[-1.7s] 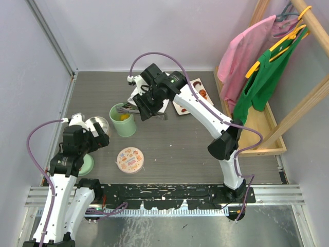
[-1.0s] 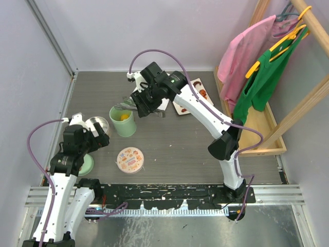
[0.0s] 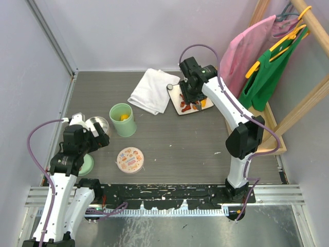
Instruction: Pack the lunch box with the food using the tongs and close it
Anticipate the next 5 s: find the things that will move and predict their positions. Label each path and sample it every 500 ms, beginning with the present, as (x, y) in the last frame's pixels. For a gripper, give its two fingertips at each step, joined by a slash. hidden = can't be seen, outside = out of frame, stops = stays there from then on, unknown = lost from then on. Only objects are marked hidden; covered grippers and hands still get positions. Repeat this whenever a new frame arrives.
metal tongs: (194, 98) (197, 97) (196, 97) (195, 98) (193, 100) (192, 104) (190, 98) (187, 97) (180, 96) (173, 95) (165, 96)
red-brown toy drumstick: (185, 98) (185, 98) (185, 98) (185, 98) (185, 98) (185, 96) (184, 92) (180, 89) (169, 88) (158, 88) (146, 88)
robot's right gripper: (189, 104)/(198, 101) (194, 106)/(203, 104) (194, 107)/(203, 105) (191, 107)/(199, 105) (190, 109)/(197, 108) (191, 111)/(197, 110) (189, 104)/(195, 103) (187, 102)/(193, 102) (183, 100)/(188, 100) (179, 100)/(185, 100) (165, 102)/(170, 101)

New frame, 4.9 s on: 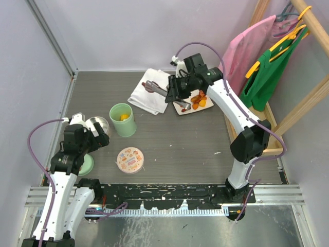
metal tongs: (167, 95) (152, 104) (144, 110) (144, 111) (149, 106) (188, 97) (201, 96) (201, 97) (201, 99) (200, 99) (194, 98)
red-brown toy drumstick: (148, 87) (131, 100) (121, 108) (123, 113) (126, 116) stops
orange-red toy shrimp: (203, 94) (203, 94) (203, 94) (203, 94) hidden hidden hidden hidden hidden hidden (186, 91)
robot's right gripper: (165, 102)/(170, 101) (142, 114)/(147, 110) (145, 117)/(149, 114) (145, 119)/(150, 114) (146, 113)/(153, 108) (189, 101)/(198, 98) (199, 105)/(207, 103) (200, 106)/(208, 105) (201, 108)/(207, 107) (200, 106)/(204, 106) (193, 104)/(197, 103)

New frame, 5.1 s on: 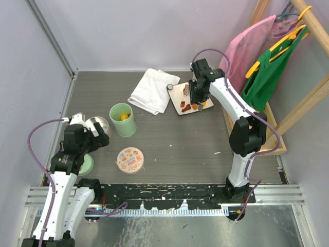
metal tongs: (193, 98) (190, 96) (186, 95) (175, 93) (152, 92) (133, 102) (120, 117) (113, 128) (112, 132) (110, 134) (120, 125)
orange-red toy shrimp: (186, 91) (178, 88) (171, 87) (156, 84) (126, 81) (105, 94) (92, 112) (89, 126) (91, 129) (97, 136) (99, 138)
robot's left gripper: (90, 143)/(107, 136) (90, 143)/(107, 136) (90, 143)/(107, 136) (90, 143)/(107, 136) (84, 144)/(102, 135) (65, 151)/(81, 135) (56, 147)/(72, 130) (56, 148)/(72, 131) (56, 148)/(73, 131) (56, 148)/(73, 132) (60, 146)/(78, 132)
robot's right gripper: (192, 104)/(196, 103) (187, 101)/(191, 101) (184, 100)/(187, 100) (172, 99)/(176, 99) (150, 98)/(154, 97) (132, 109)/(135, 107) (120, 124)/(123, 122) (113, 135)/(117, 133) (112, 139)/(115, 137) (109, 141)/(115, 138) (113, 129)/(118, 125)

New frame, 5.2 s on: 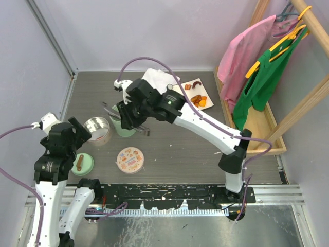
metal tongs: (125, 120) (140, 143) (139, 135) (144, 127) (160, 124) (183, 113) (185, 105) (182, 98) (180, 94) stops
tall green container: (123, 120) (123, 120) (124, 118) (128, 113) stops
round steel lunch bowl: (97, 131) (97, 131) (98, 131) (103, 133) (115, 140) (117, 142) stops
red-brown toy drumstick: hidden (126, 116) hidden hidden (133, 108) stops
orange-red toy shrimp: (100, 138) (99, 138) (100, 138) (105, 140) (117, 148) (119, 149) stops
robot's left gripper: (66, 143)/(84, 130) (78, 130)/(93, 118) (79, 119)/(93, 108) (93, 125)/(104, 114) (104, 135)/(114, 124) (87, 133)/(101, 122) (78, 142)/(94, 130) (79, 146)/(95, 134) stops
robot's right gripper: (122, 127)/(128, 123) (140, 151)/(144, 147) (138, 139)/(142, 135) (144, 131)/(148, 127) (160, 128)/(166, 124) (182, 118)/(190, 116) (183, 108)/(191, 107) (178, 100)/(186, 99) stops

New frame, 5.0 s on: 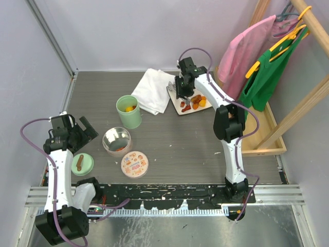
metal tongs: (179, 94) (184, 96) (184, 100) (179, 108) (173, 121) (163, 139) (146, 146) (130, 144) (129, 142) (147, 130) (183, 116)
small sushi roll: (171, 87) (175, 89) (172, 89) (162, 95) (152, 108) (140, 131) (126, 141) (114, 138) (113, 139) (116, 143) (116, 143)
robot's right gripper: (178, 98)/(183, 98) (183, 100)/(188, 100) (183, 103)/(189, 103) (179, 111)/(185, 110) (173, 126)/(179, 123) (165, 143)/(170, 140) (145, 154)/(150, 150) (131, 151)/(136, 146) (127, 150)/(134, 144) (145, 134)/(153, 128) (187, 125)/(196, 122)

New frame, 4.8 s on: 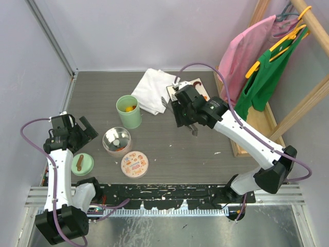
metal tongs: (179, 116) (190, 115) (190, 112) (189, 110) (189, 109) (189, 109) (189, 108) (187, 109) (184, 111) (178, 118) (175, 122)
small red meat cube: hidden (182, 104) (182, 104) (182, 104) (182, 104) (182, 104) (181, 102) (175, 102) (167, 102) (158, 110) (153, 115)
robot's right gripper: (177, 122)/(187, 118) (191, 121)/(200, 119) (189, 117)/(197, 115) (188, 115)/(196, 113) (187, 114)/(194, 113) (187, 114)/(194, 113) (188, 113)/(193, 112) (186, 110)/(191, 110) (182, 116)/(186, 116) (177, 124)/(181, 123) (172, 128)/(176, 127)

